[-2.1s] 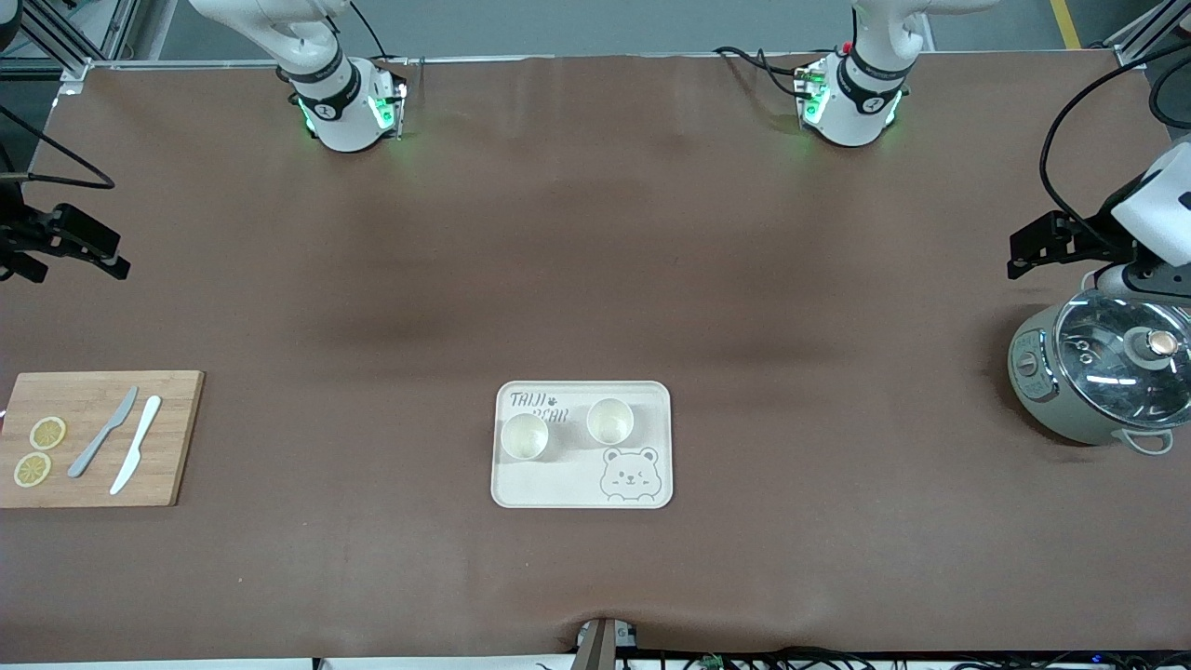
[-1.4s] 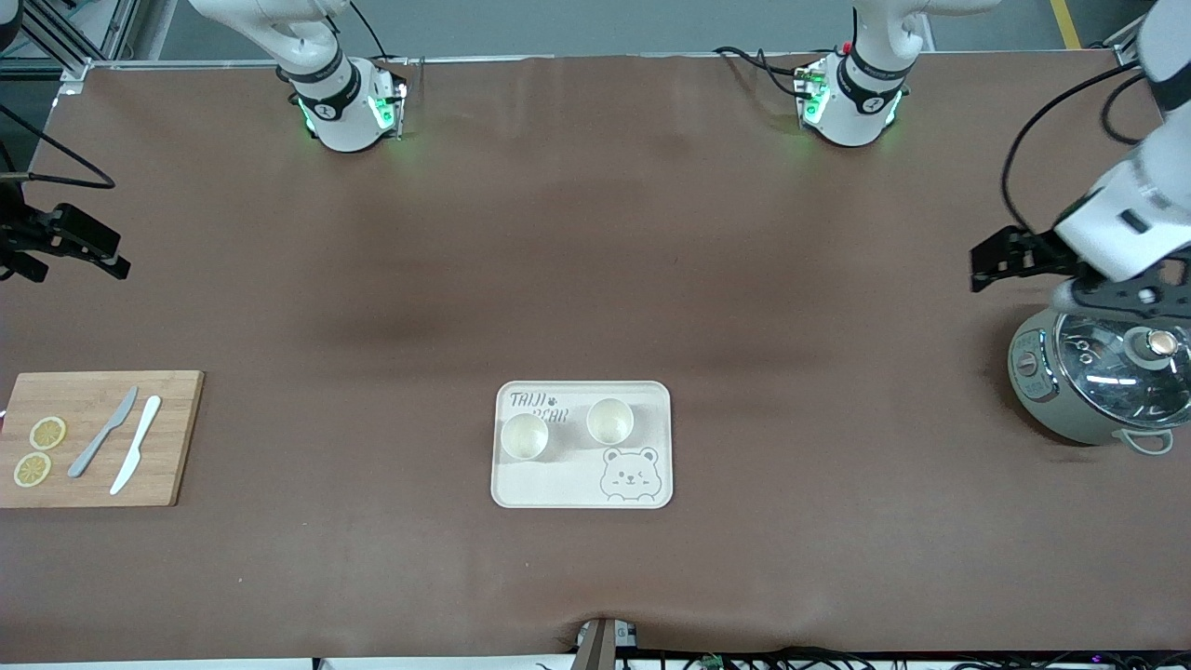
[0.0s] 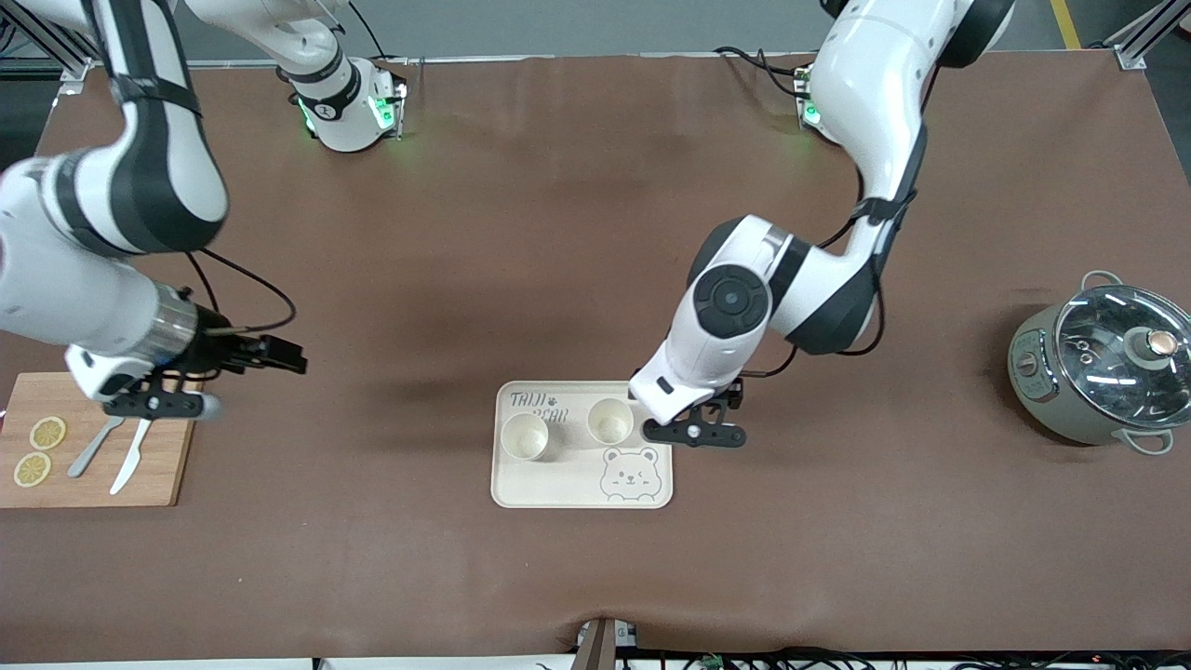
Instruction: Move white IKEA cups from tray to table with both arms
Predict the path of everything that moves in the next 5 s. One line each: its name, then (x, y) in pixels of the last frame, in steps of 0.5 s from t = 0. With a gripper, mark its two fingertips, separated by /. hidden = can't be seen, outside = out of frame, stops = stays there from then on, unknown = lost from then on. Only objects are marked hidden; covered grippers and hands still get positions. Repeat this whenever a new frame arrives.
white cup: (525, 437) (525, 437) (525, 437) (525, 437) (525, 437) (525, 437) (524, 437) (504, 446) (449, 468) (356, 489) (289, 493)
white cup: (610, 421) (610, 421) (610, 421) hidden hidden hidden (605, 423) (612, 418) (659, 390) (743, 328) (794, 292)
robot's left gripper: (649, 402)/(707, 407) (630, 415)/(685, 421) (617, 420)/(668, 427) (603, 425)/(656, 433) (602, 427)/(654, 434) (600, 428)/(646, 430) (617, 431)/(624, 431) (626, 430)/(628, 430) (672, 399)/(675, 399) (769, 330)/(771, 330) (821, 288)/(823, 289)
robot's right gripper: (245, 366)/(301, 366) (343, 399)/(396, 405) (424, 428)/(474, 439) (464, 438)/(512, 449) (477, 432)/(526, 441) (478, 432)/(522, 439) (497, 435)/(509, 437) (494, 439)/(495, 439) (434, 467)/(436, 468) (335, 494)/(337, 494) (267, 497)/(269, 498)

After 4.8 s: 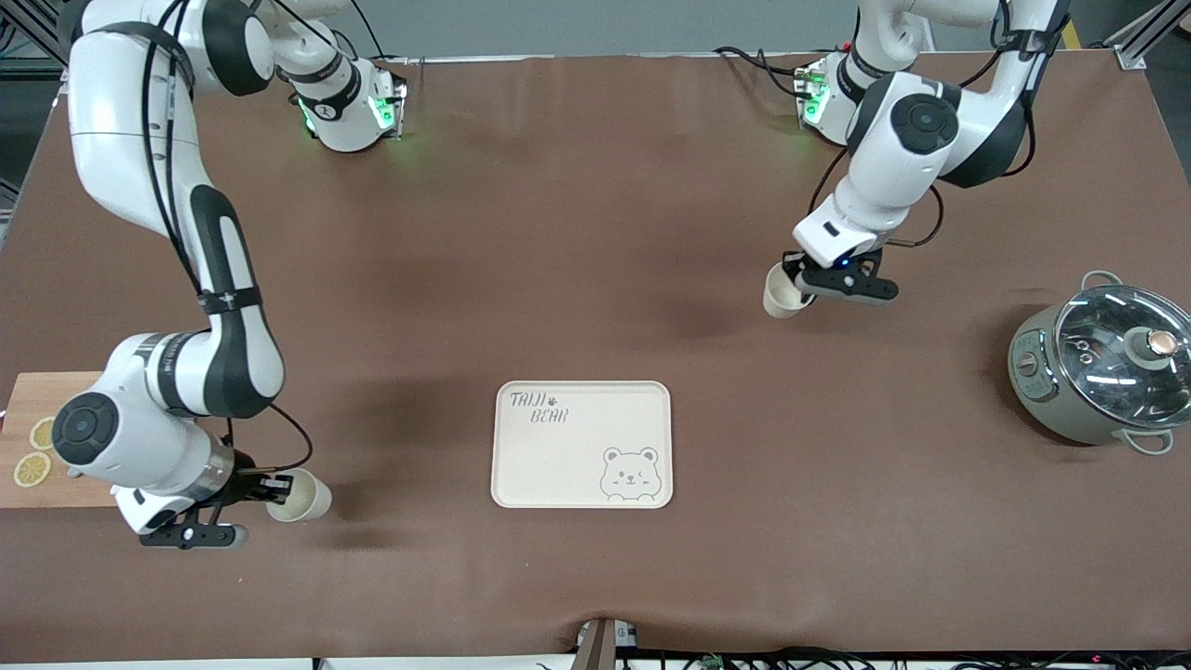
white cup: (300, 495) (277, 491) (270, 487) stops
white cup: (787, 290) (802, 293) (809, 301) stops
robot's left gripper: (803, 300)/(805, 300) (822, 291)/(824, 291) (821, 310)/(823, 311) (818, 314)/(831, 316) (809, 311)/(856, 319) (813, 318)/(863, 326) (821, 313)/(872, 321) (844, 311)/(900, 318) (863, 321)/(925, 330) (871, 328)/(935, 337) (867, 330)/(932, 339)
robot's right gripper: (281, 499)/(283, 499) (253, 494)/(255, 494) (251, 487)/(253, 487) (243, 486)/(267, 486) (217, 493)/(269, 493) (168, 488)/(226, 487) (97, 441)/(162, 442) (53, 361)/(123, 360) (42, 310)/(115, 309) (51, 286)/(124, 285) (69, 274)/(141, 273)

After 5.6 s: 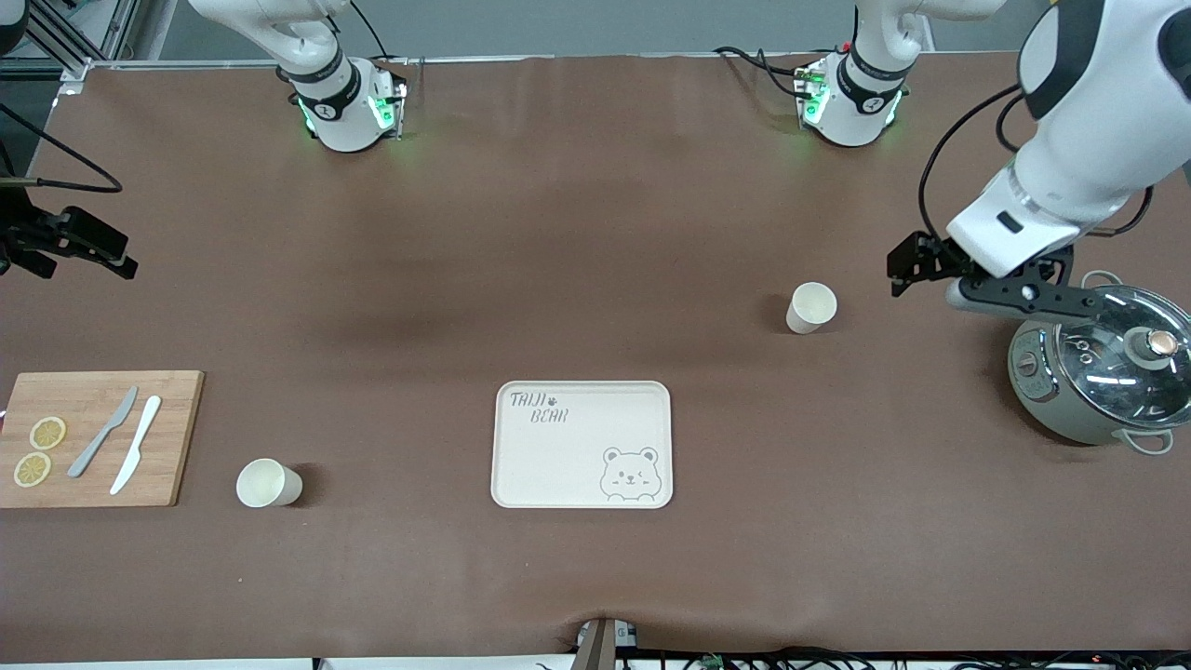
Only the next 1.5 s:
robot's left gripper: (896, 292)/(968, 303) (926, 257)/(1006, 269) (978, 249)/(1060, 257) (991, 248)/(1073, 254)

